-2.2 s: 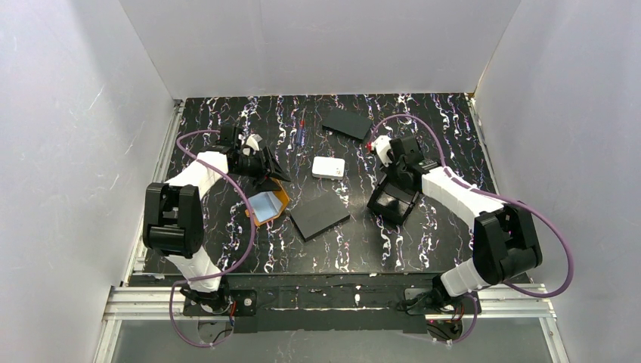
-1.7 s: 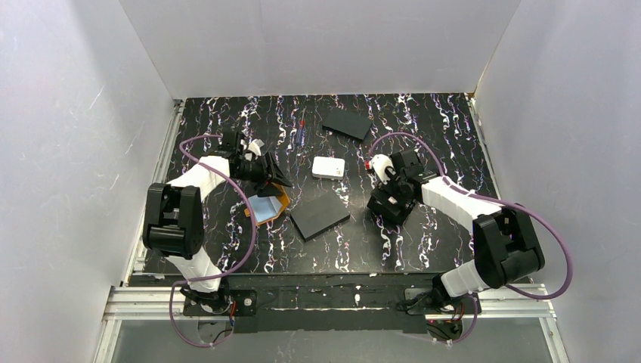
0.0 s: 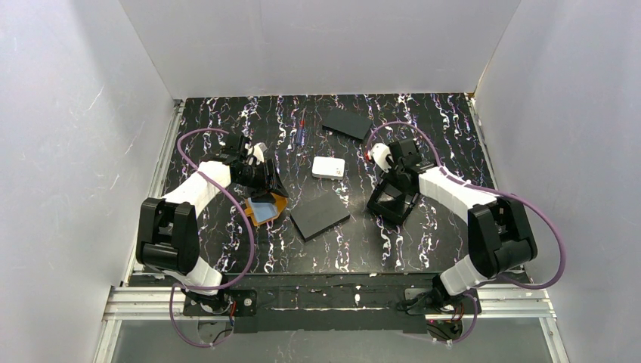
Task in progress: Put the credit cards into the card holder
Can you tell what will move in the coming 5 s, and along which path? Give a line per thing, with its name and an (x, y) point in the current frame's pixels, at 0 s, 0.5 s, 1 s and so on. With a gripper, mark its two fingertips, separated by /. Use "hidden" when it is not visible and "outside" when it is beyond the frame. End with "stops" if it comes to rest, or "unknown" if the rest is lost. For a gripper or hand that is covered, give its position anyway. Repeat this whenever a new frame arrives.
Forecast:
robot's right gripper: (405, 185)/(412, 175) (406, 185)/(412, 178) (406, 184)/(411, 178) (409, 180)/(410, 179) (408, 180)/(408, 179) (403, 199)/(405, 197) (397, 193)/(405, 184) (401, 190)/(411, 180) (403, 183)/(413, 173) (406, 178)/(412, 172) (408, 180)/(414, 174)

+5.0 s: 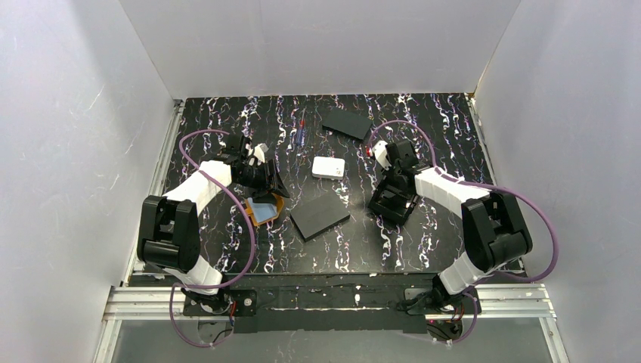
robot's right gripper: (408, 181)/(413, 175) (409, 179)/(412, 176) (408, 180)/(410, 177) (411, 175)/(412, 173) (416, 172)/(416, 172) (409, 174)/(425, 156) (409, 179)/(423, 159) (411, 174)/(419, 162) (414, 171)/(419, 164) (417, 165)/(419, 162) (401, 183)/(413, 166)

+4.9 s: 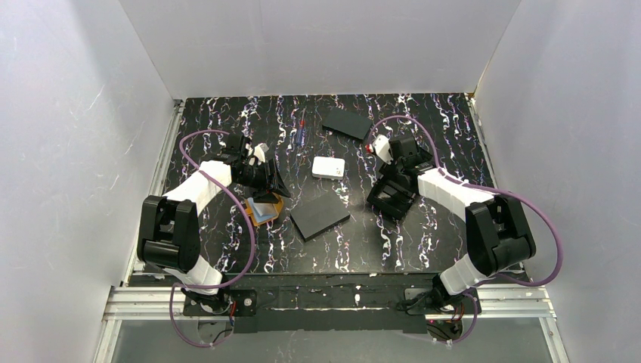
robot's right gripper: (408, 175)/(422, 157) (400, 187)/(408, 176) (396, 194)/(407, 180) (407, 184)/(408, 183) (406, 182)/(411, 176) (403, 187)/(413, 175) (410, 179)/(412, 177) (415, 174)/(416, 173) (419, 168)/(420, 167) (416, 166)/(419, 163) (405, 174)/(418, 163)

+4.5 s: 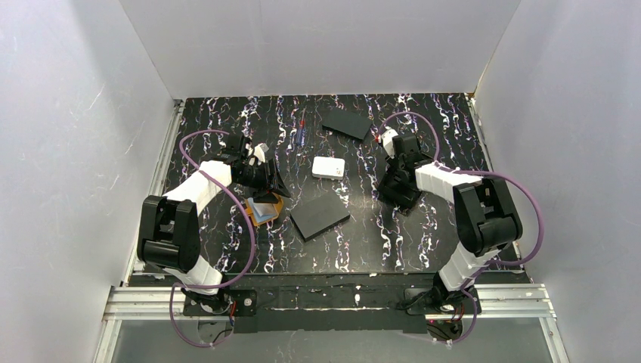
black plastic tray: (408, 180) (407, 179) (407, 178) (407, 177) (408, 177) (407, 176) (407, 174) (408, 172) (411, 168) stops
robot's right gripper: (410, 170)/(419, 163) (405, 176)/(418, 165) (409, 175)/(416, 169) (414, 170)/(416, 169) (405, 178)/(416, 168) (403, 179)/(413, 168) (408, 178)/(415, 171) (413, 171)/(416, 168) (421, 163)/(421, 163) (418, 165)/(418, 165) (407, 172)/(407, 172)

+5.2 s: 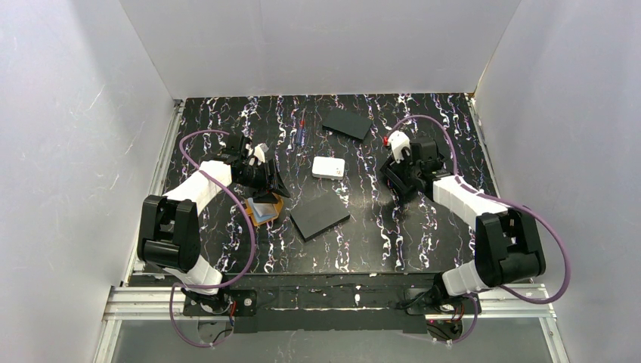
black credit card: hidden hidden hidden hidden hidden hidden hidden hidden (372, 162) (318, 171) (298, 179)
robot's left gripper: (278, 201)/(290, 196) (278, 201)/(289, 196) (278, 201)/(289, 196) (278, 201)/(289, 196) (278, 201)/(289, 196) (278, 201)/(289, 196) (278, 201)/(290, 196) (278, 201)/(290, 196) (272, 197)/(287, 190) (277, 195)/(293, 185) (296, 195)/(303, 188)
robot's right gripper: (407, 172)/(407, 172) (408, 171)/(408, 171) (404, 179)/(411, 176) (387, 177)/(408, 167) (384, 182)/(402, 177) (388, 185)/(396, 182) (391, 181)/(396, 180) (398, 176)/(398, 176) (397, 164)/(397, 164) (336, 155)/(336, 155) (297, 167)/(297, 167)

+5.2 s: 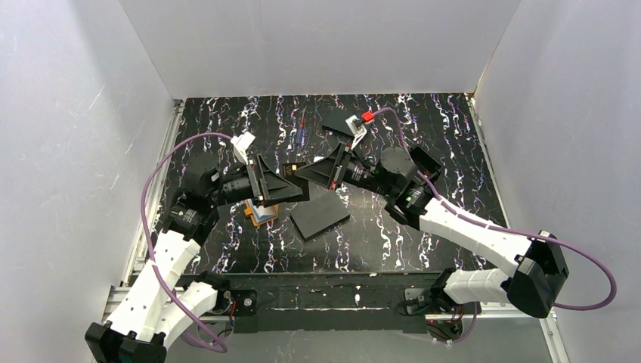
black credit card: (295, 181) (293, 184) (290, 187) (289, 182) (295, 180) (292, 210) hidden hidden hidden hidden hidden
robot's left gripper: (297, 194)/(302, 189) (299, 187)/(299, 187) (287, 183)/(287, 183) (287, 174)/(287, 174) (271, 178)/(285, 171) (225, 205)/(237, 193) (231, 210)/(240, 199) (234, 211)/(242, 201) (237, 211)/(244, 201) (242, 210)/(249, 201) (256, 213)/(263, 206)
robot's right gripper: (295, 172)/(295, 172) (298, 181)/(298, 181) (300, 190)/(300, 187) (297, 187)/(297, 186) (303, 185)/(303, 185) (296, 221)/(296, 221) (270, 235)/(270, 235) (266, 228)/(266, 228) (268, 223)/(268, 223) (279, 211)/(279, 211) (282, 206)/(282, 206)

